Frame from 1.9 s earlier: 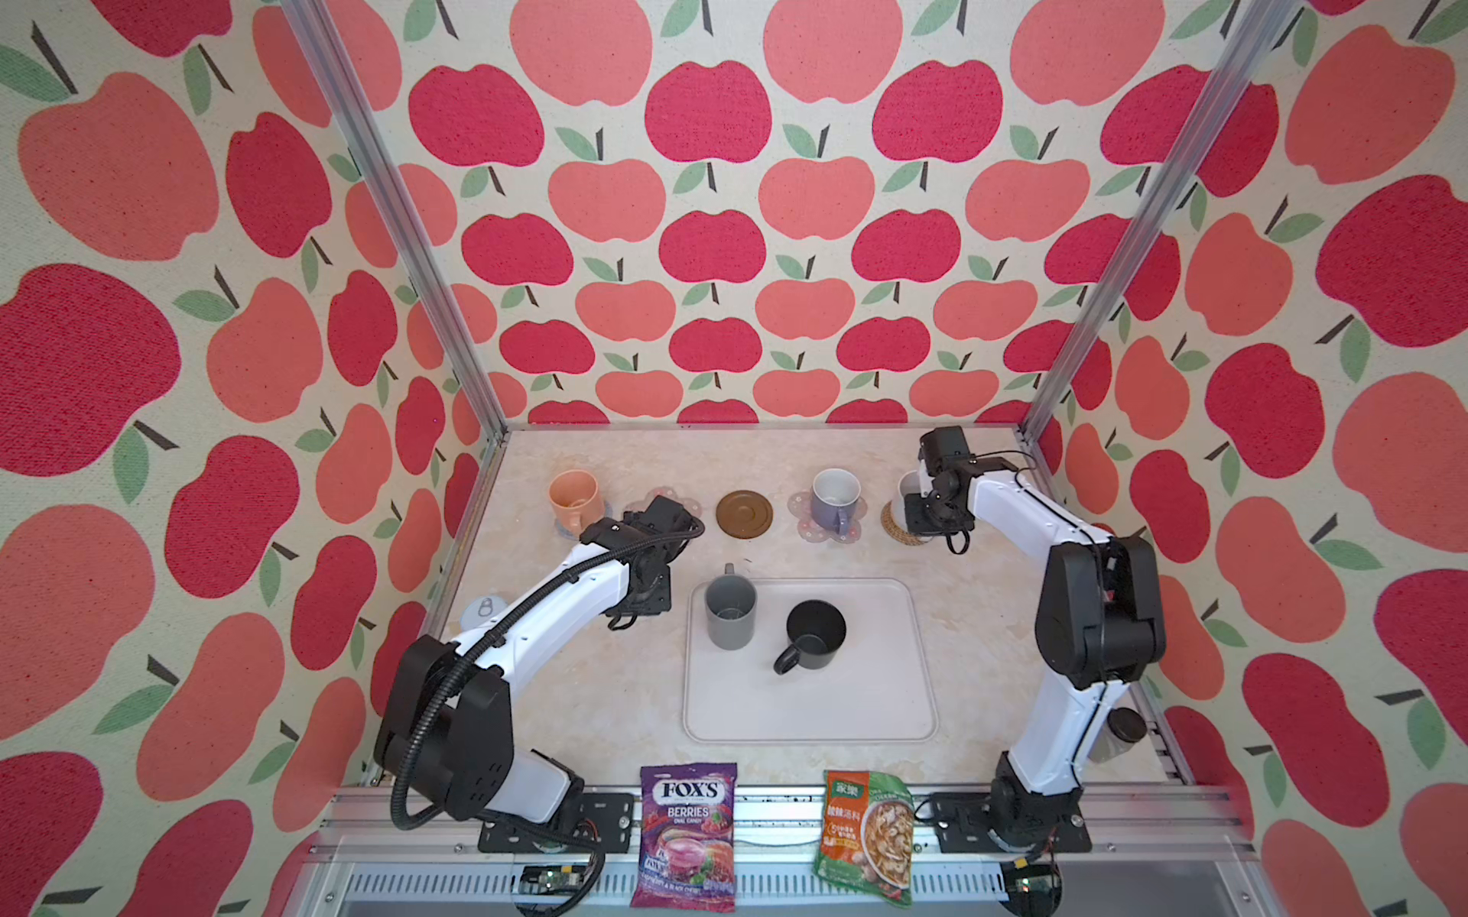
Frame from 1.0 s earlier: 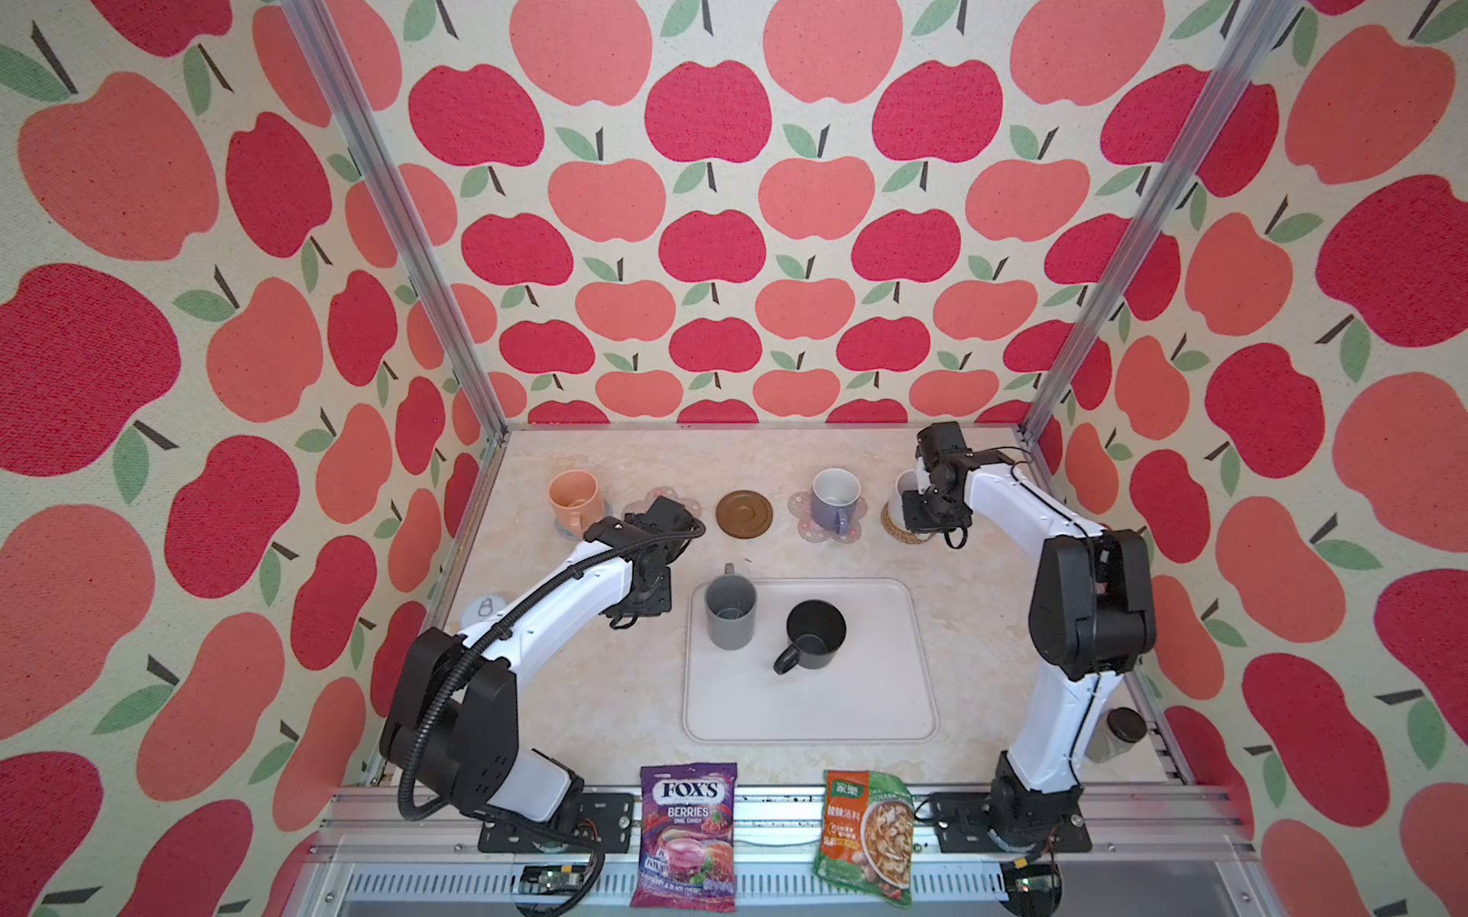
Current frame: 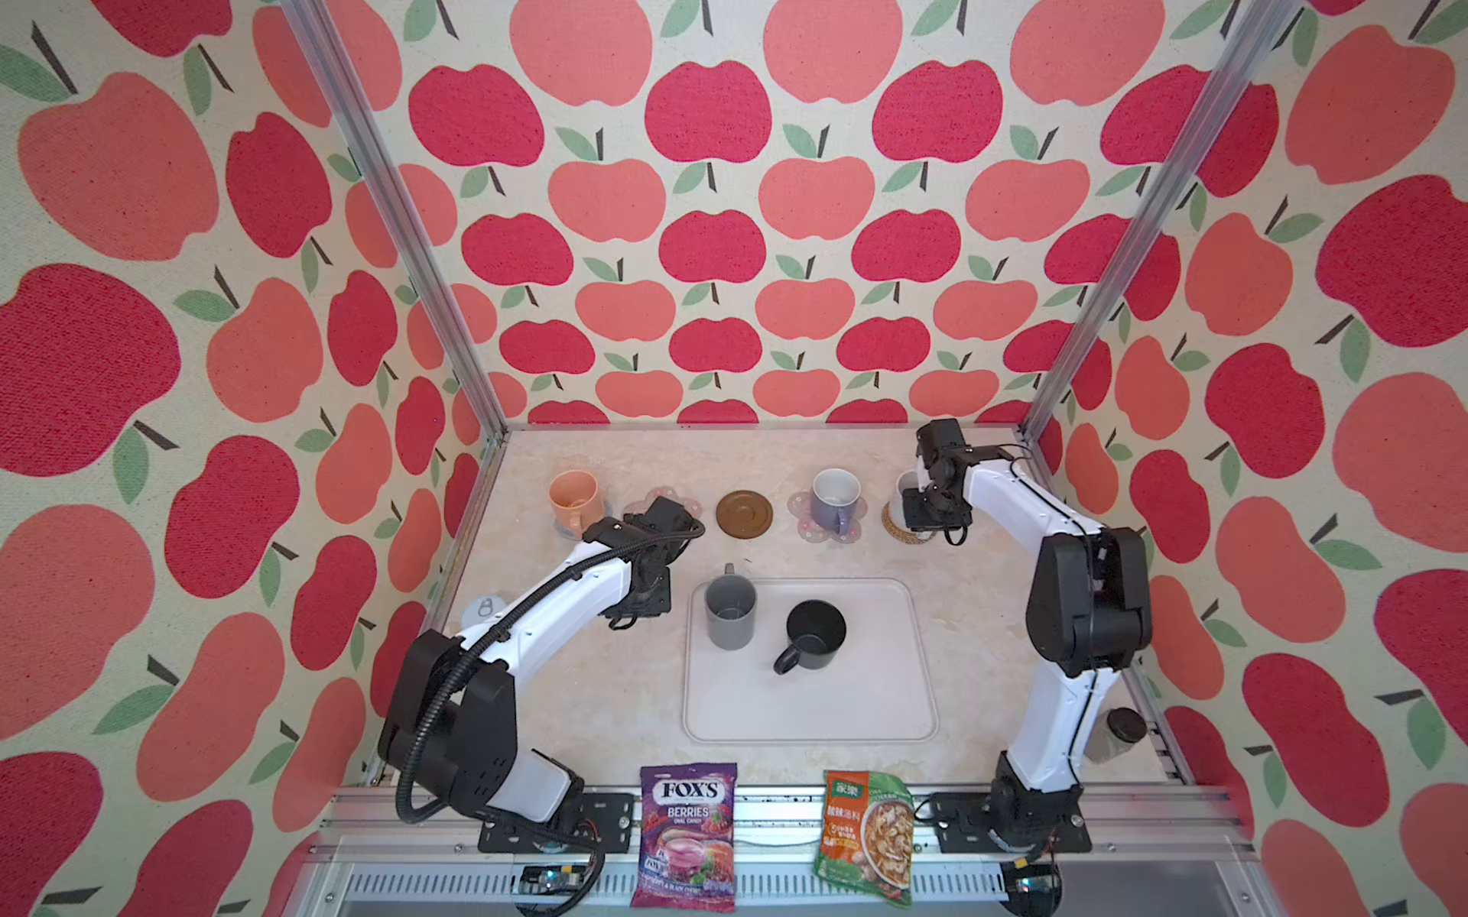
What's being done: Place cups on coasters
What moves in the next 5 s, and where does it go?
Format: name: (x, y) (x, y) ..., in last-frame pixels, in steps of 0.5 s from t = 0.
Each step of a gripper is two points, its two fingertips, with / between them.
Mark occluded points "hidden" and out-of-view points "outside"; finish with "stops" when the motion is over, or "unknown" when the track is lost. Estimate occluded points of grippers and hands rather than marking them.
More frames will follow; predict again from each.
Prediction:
gray mug: (729, 610) (729, 610) (729, 610) (729, 610) (729, 610) (729, 610) (729, 610) (726, 616) (716, 630) (712, 640) (709, 649)
robot's left gripper: (621, 606)/(641, 605) (619, 603)/(640, 602) (629, 614)/(651, 613) (650, 617)/(672, 619) (664, 607)/(686, 611) (662, 569)/(683, 570) (720, 546)/(739, 548) (715, 570)/(734, 573) (690, 590)/(710, 591) (674, 602)/(694, 601) (662, 625)/(683, 623)
robot's right gripper: (914, 524)/(932, 524) (916, 520)/(936, 519) (926, 540)/(950, 539) (922, 575)/(948, 576) (914, 581)/(940, 583) (907, 585)/(933, 585) stops

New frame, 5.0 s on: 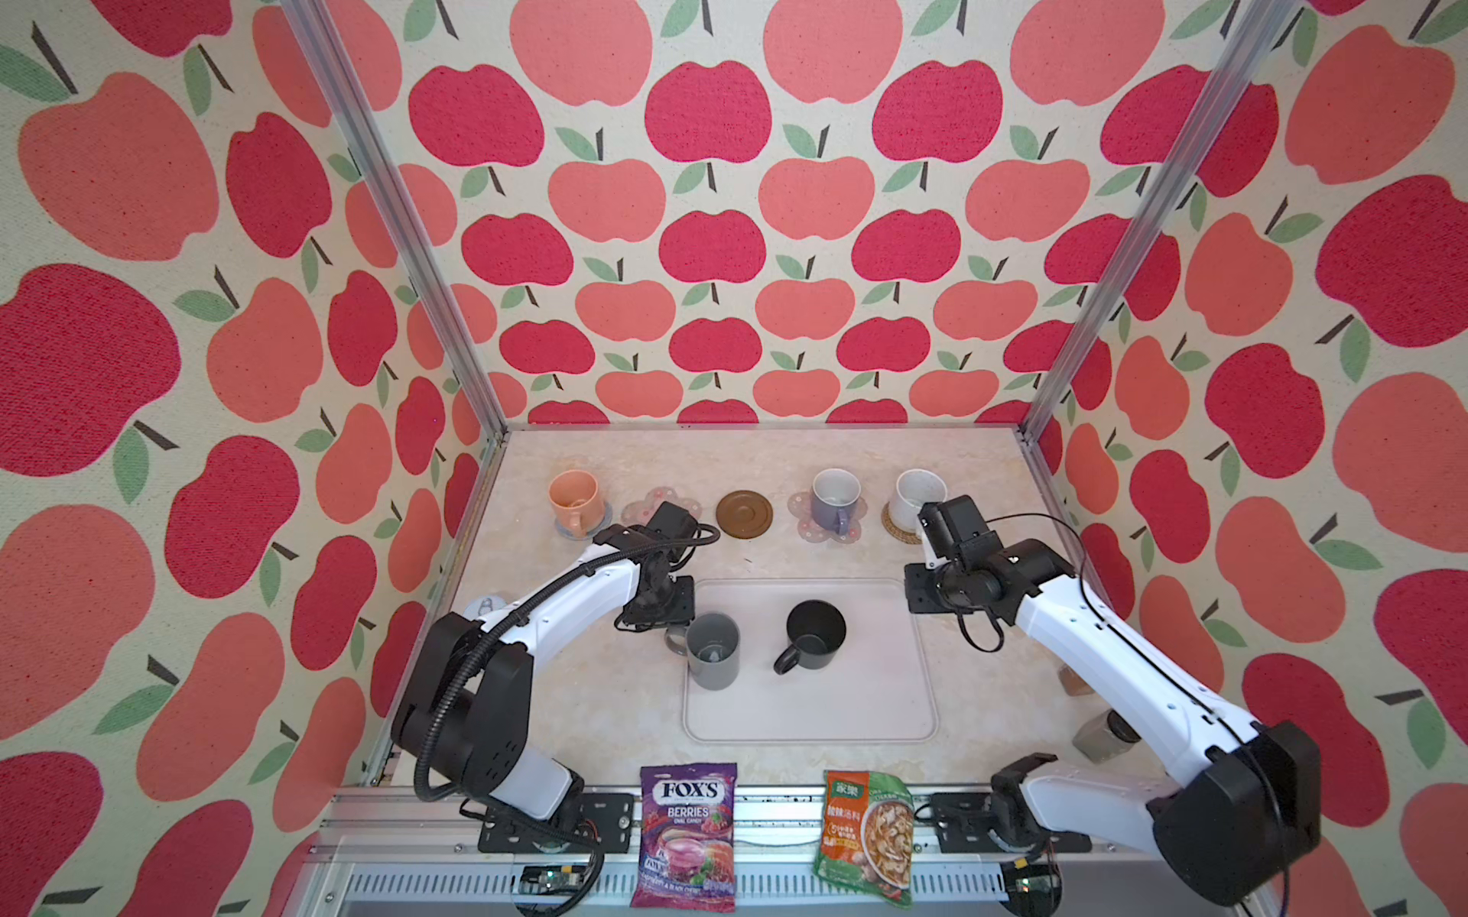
gray mug: (709, 649) (716, 658) (716, 658) (717, 658) (722, 656) (733, 649) (747, 641) (752, 640) stops
robot's left gripper: (663, 622)/(684, 621) (666, 644)/(686, 642) (642, 633)/(665, 634) (668, 658)/(692, 660) (658, 676)/(690, 683) (672, 657)/(705, 671) (698, 652)/(728, 667) (711, 663)/(739, 680) (701, 639)/(729, 659) (713, 637)/(739, 656) (733, 651)/(757, 668)

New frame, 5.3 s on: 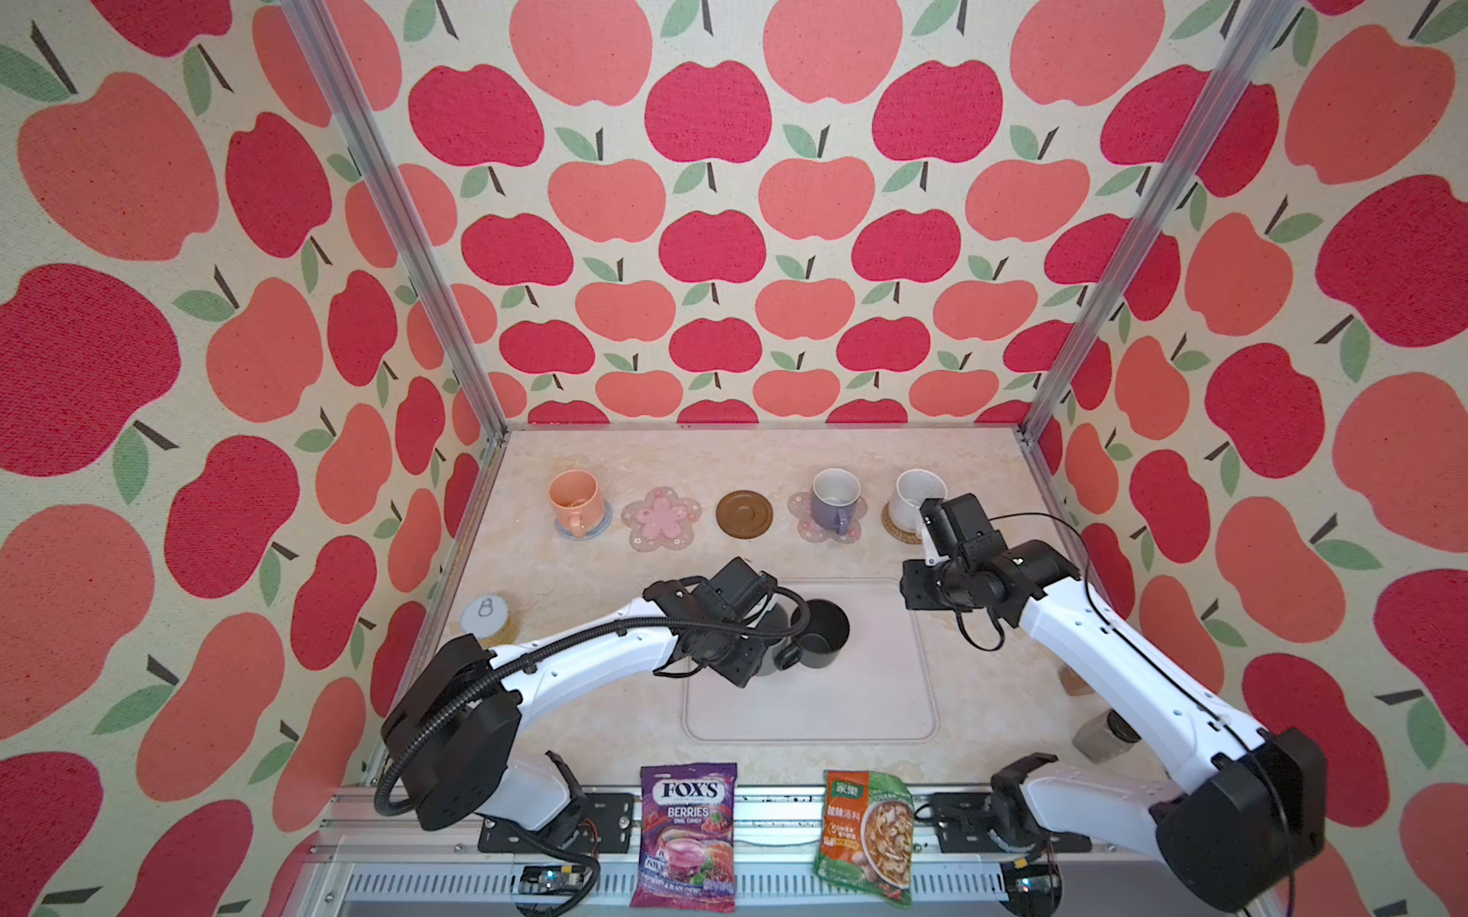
gray mug: (762, 633) (762, 633) (758, 630) (757, 627) (756, 624) (755, 621) (750, 615) (733, 601) hidden hidden hidden
robot's left gripper: (735, 652)/(758, 668) (731, 654)/(750, 665) (739, 651)/(745, 654) (735, 647)/(743, 650) (732, 636)/(752, 646) (735, 637)/(742, 641) (729, 634)/(736, 637) (716, 615)/(723, 619) (698, 601)/(705, 604) (669, 576)/(676, 577) (661, 541)/(668, 542)

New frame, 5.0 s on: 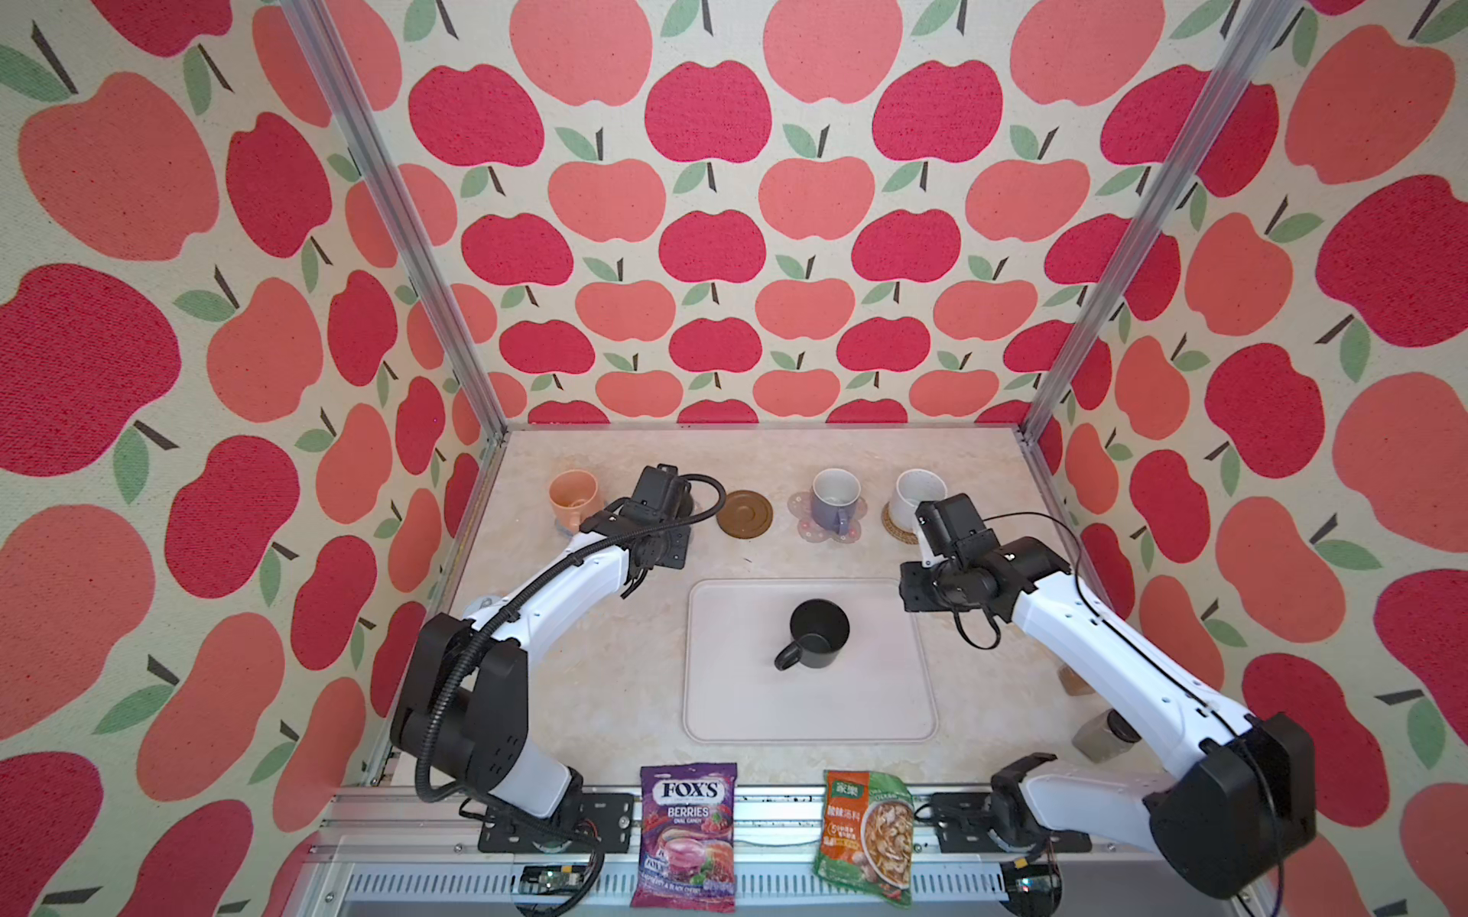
robot's left gripper: (661, 540)/(668, 541) (658, 527)/(665, 528) (654, 521)/(661, 522) (653, 513)/(659, 514) (653, 513)/(660, 514) (653, 515)/(660, 515) (659, 518)/(666, 518) (657, 512)/(664, 512) (657, 517)/(663, 517) (652, 519)/(666, 518) (642, 515)/(659, 514)

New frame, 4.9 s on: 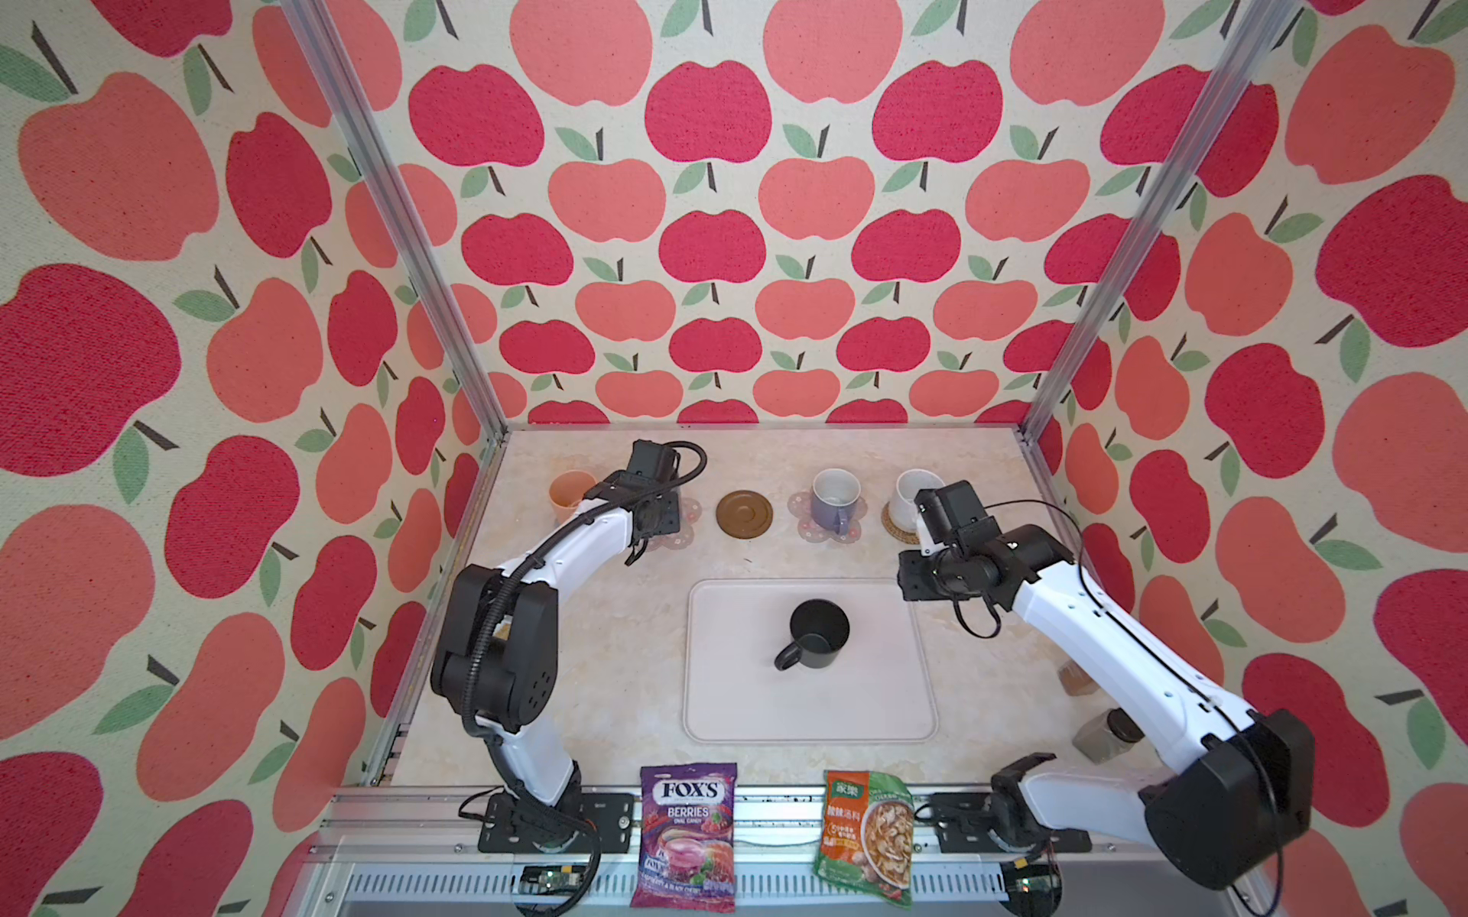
robot's left gripper: (645, 516)/(662, 515) (643, 532)/(662, 532) (695, 603)/(711, 604) (747, 651)/(762, 653) (775, 672)/(789, 676) (803, 678)/(816, 682) (817, 686)/(829, 689) (761, 641)/(773, 643) (721, 646)/(734, 647) stops
robot's right gripper: (898, 580)/(926, 579) (887, 595)/(915, 593) (876, 629)/(904, 627) (872, 652)/(901, 650) (870, 659)/(898, 659) (870, 666)/(897, 667) (855, 673)/(882, 673) (842, 681)/(869, 680) (824, 679)/(850, 677) (815, 686)/(841, 684) (811, 678)/(838, 677)

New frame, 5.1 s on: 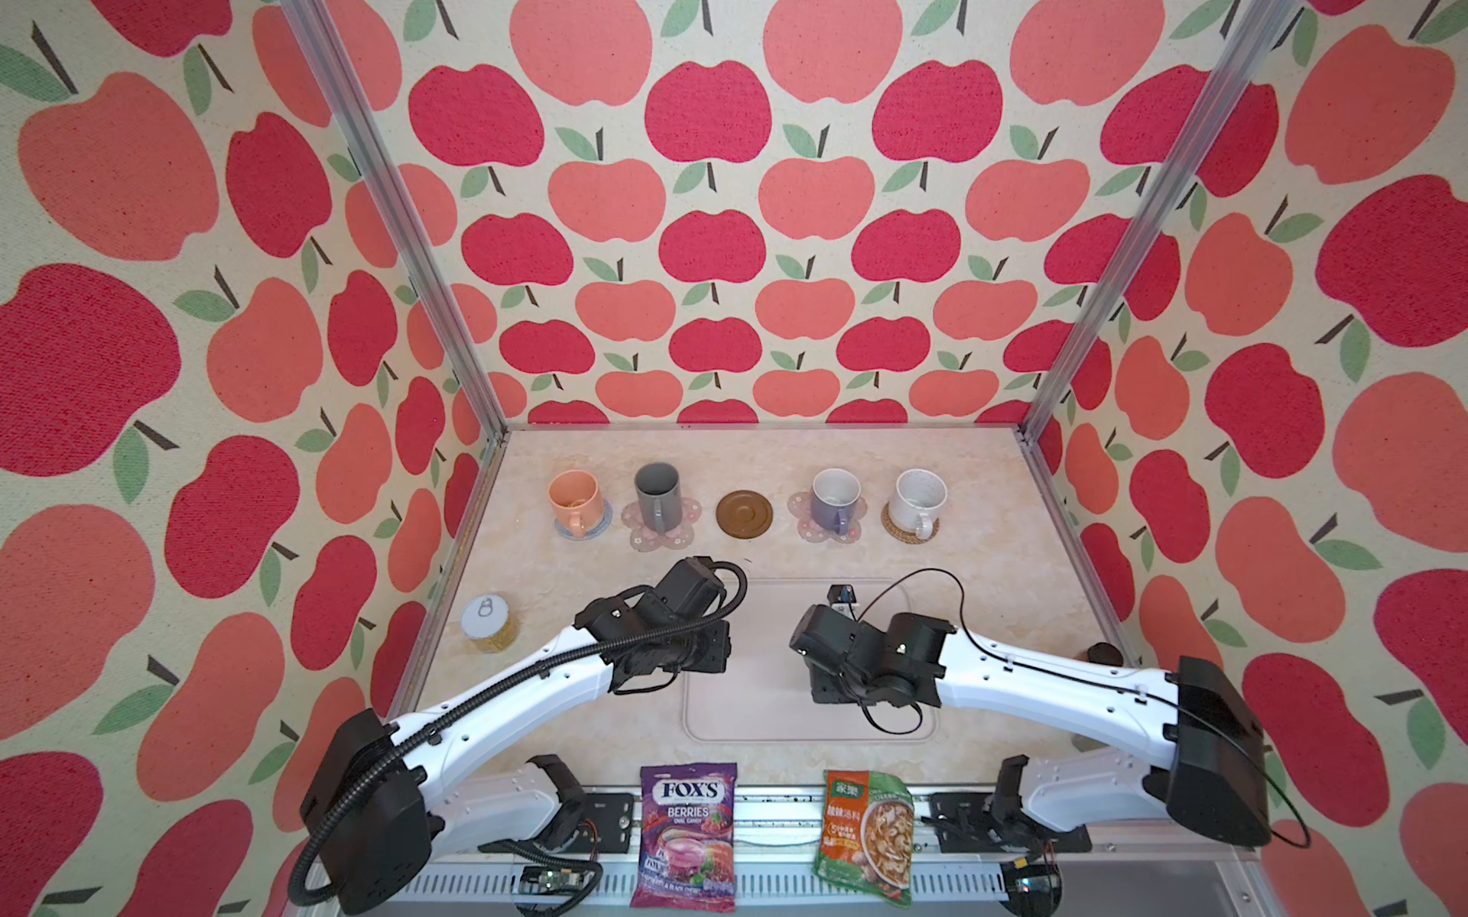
robot's right gripper: (815, 678)/(843, 678) (835, 682)/(862, 681) (808, 685)/(835, 684) (817, 690)/(844, 689) (848, 687)/(875, 687) (837, 685)/(863, 684) (808, 690)/(833, 687) (825, 685)/(851, 683) stops

